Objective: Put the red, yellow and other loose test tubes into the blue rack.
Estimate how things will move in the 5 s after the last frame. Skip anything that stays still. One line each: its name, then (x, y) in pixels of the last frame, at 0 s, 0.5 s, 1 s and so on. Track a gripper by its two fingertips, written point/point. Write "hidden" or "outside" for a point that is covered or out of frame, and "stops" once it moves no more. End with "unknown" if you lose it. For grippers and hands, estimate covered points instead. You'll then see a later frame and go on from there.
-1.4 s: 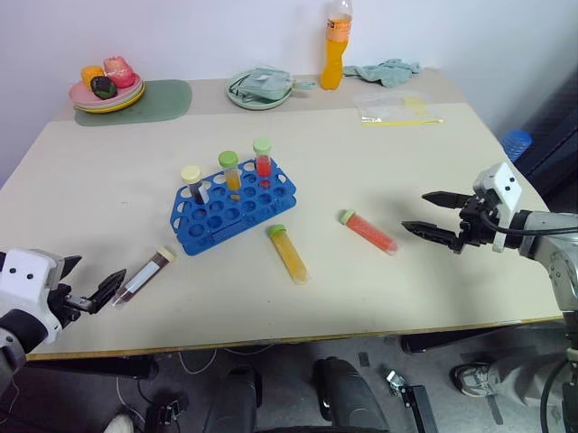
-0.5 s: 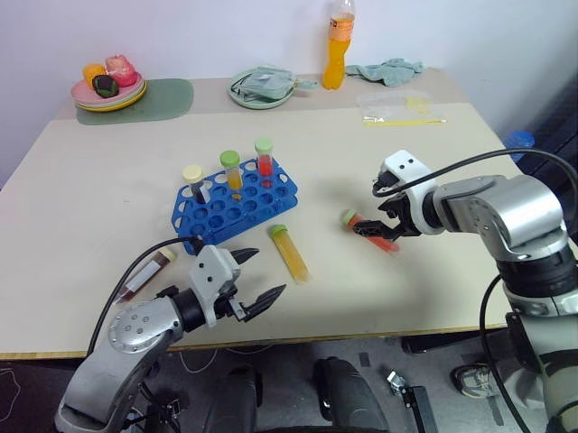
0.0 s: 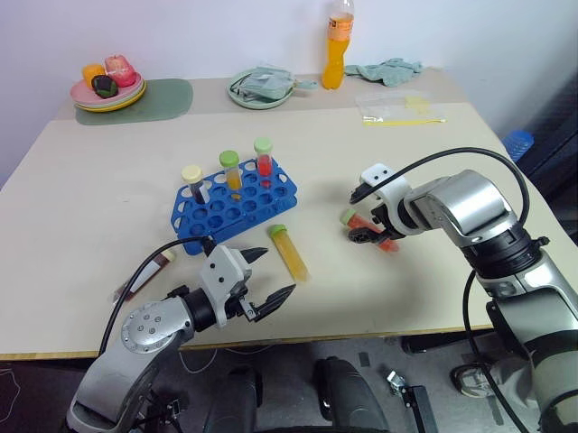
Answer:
red test tube with pale green cap: (369, 232) (333, 205) (297, 178) (275, 163) (274, 166) (273, 170) (283, 179) stops
yellow test tube with green cap: (288, 254) (288, 254) (288, 254) (288, 254) (288, 254) (288, 254) (288, 254) (288, 254) (291, 253) (293, 242) (254, 202)
left gripper: (269, 249)/(296, 284) (246, 240)/(277, 270) (222, 230)/(258, 255) (208, 225)/(246, 247) (212, 226)/(249, 248) (215, 229)/(252, 251) (217, 236)/(253, 258) (202, 246)/(234, 273) (197, 259)/(229, 285) (197, 267)/(230, 292) (200, 259)/(233, 284)
right gripper: (348, 236)/(363, 200) (315, 203)/(332, 180) (282, 170)/(301, 161) (261, 152)/(282, 149) (256, 158)/(284, 148) (251, 164)/(286, 148) (259, 175)/(293, 152) (308, 244)/(328, 218) (281, 243)/(298, 208) (276, 236)/(287, 223) (240, 199)/(256, 186)

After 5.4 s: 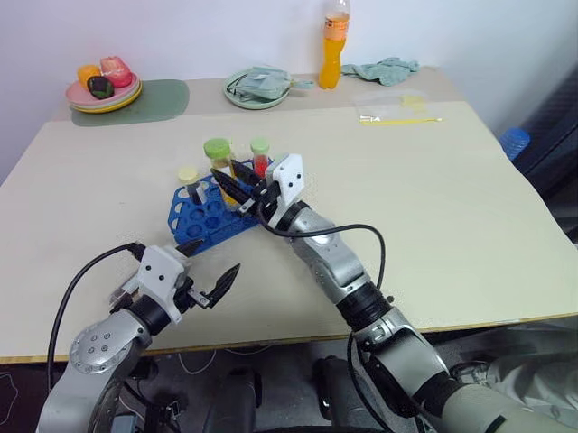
yellow test tube with green cap: (225, 174) (237, 179) (243, 178) (241, 180) (243, 186) (246, 197) (244, 197) (242, 197) (248, 196) (252, 196) (253, 196)
dark brown test tube with cream cap: (144, 277) (144, 277) (144, 277) (144, 277) (144, 277) (144, 277) (139, 279) (138, 280) (110, 219) (180, 199) (214, 199)
left gripper: (204, 239)/(240, 262) (202, 235)/(240, 258) (202, 235)/(239, 258) (202, 235)/(239, 258) (202, 238)/(238, 261) (190, 248)/(226, 268) (129, 244)/(155, 270) (135, 265)/(152, 278) (104, 208)/(125, 215) (169, 188)/(188, 191) (203, 187)/(222, 190)
right gripper: (210, 169)/(230, 160) (223, 173)/(241, 164) (231, 171)/(248, 163) (229, 173)/(246, 165) (231, 180)/(247, 171) (211, 179)/(242, 151) (237, 216)/(252, 172) (242, 249)/(251, 201) (249, 254)/(258, 207) (274, 252)/(290, 218) (277, 264)/(291, 228)

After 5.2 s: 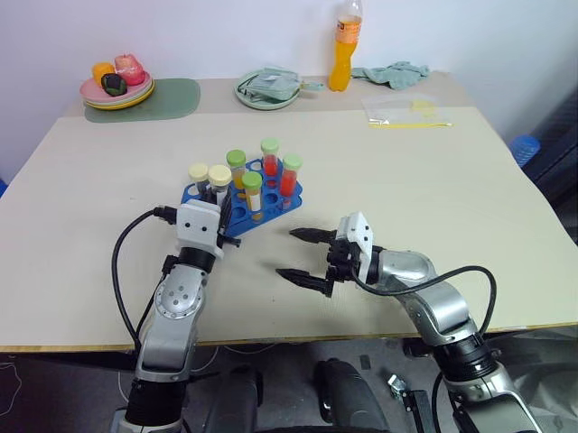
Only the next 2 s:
dark brown test tube with cream cap: (221, 199) (222, 200) (223, 201) (218, 211) (219, 211)
left gripper: (210, 188)/(229, 190) (212, 189)/(231, 192) (213, 190)/(232, 193) (198, 190)/(244, 200) (114, 247)/(163, 260)
right gripper: (275, 270)/(288, 232) (272, 272)/(285, 234) (271, 275)/(284, 236) (273, 266)/(287, 229) (366, 231)/(386, 204)

